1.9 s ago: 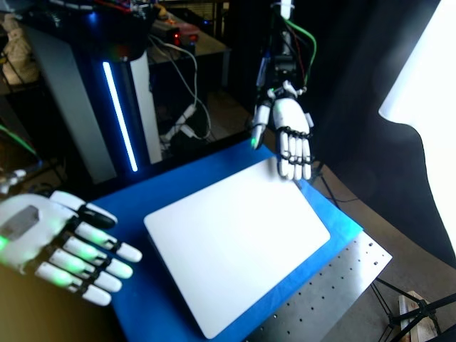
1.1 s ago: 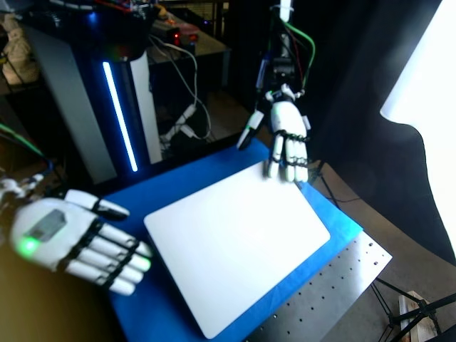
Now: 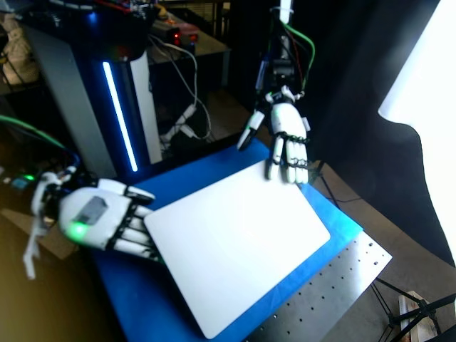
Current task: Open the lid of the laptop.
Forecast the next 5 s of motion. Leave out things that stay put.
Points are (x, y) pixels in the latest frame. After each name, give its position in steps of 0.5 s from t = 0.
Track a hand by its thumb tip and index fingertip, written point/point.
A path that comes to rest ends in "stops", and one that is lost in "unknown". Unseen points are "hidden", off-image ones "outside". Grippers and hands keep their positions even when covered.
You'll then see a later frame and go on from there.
silver laptop: (236, 242) (236, 242) (236, 242) (236, 242) (236, 242) (238, 241) (243, 241) (248, 241) stops
left robot hand: (154, 198)/(168, 221) (170, 192)/(182, 212) (171, 192)/(184, 214) (171, 192)/(184, 214) (171, 192)/(184, 214) (171, 191)/(184, 214) (171, 193)/(184, 215) (171, 194)/(184, 215) (171, 193)/(184, 215) (175, 190)/(188, 211) (181, 182)/(202, 202)
right robot hand: (239, 150)/(272, 179) (241, 150)/(272, 180) (241, 151)/(273, 180) (244, 158)/(281, 184) (252, 163)/(291, 192) (264, 164)/(309, 199) (275, 165)/(330, 197) (285, 165)/(351, 195) (282, 168)/(343, 199) (274, 171)/(331, 204) (270, 172)/(324, 208)

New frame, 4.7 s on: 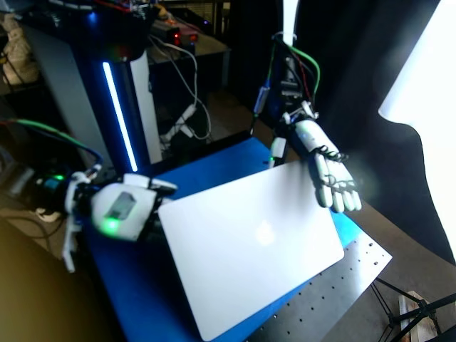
silver laptop: (247, 242) (247, 242) (247, 242) (247, 242) (247, 242) (248, 243) (249, 243) (255, 244) (261, 252) (265, 262) (264, 261)
left robot hand: (177, 188)/(191, 209) (184, 179)/(210, 196) (192, 169)/(229, 183) (196, 173)/(231, 187) (198, 179)/(230, 195) (200, 182)/(231, 198) (201, 182)/(233, 198) (200, 182)/(235, 198) (199, 180)/(239, 199) (201, 178)/(240, 194) (202, 176)/(241, 191)
right robot hand: (271, 172)/(326, 207) (269, 172)/(323, 209) (267, 173)/(319, 211) (267, 173)/(318, 211) (267, 174)/(317, 210) (268, 173)/(321, 209) (271, 172)/(328, 207) (288, 174)/(370, 202) (325, 201)/(449, 242) (362, 228)/(453, 247) (356, 227)/(451, 247)

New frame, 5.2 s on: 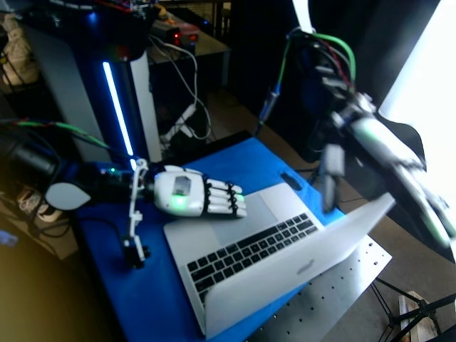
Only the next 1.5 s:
left robot hand: (203, 175)/(242, 190) (197, 181)/(236, 200) (175, 169)/(217, 197) (90, 194)/(48, 214)
right robot hand: (328, 211)/(445, 245) (303, 152)/(445, 141) (267, 134)/(375, 140) (256, 110)/(344, 151)

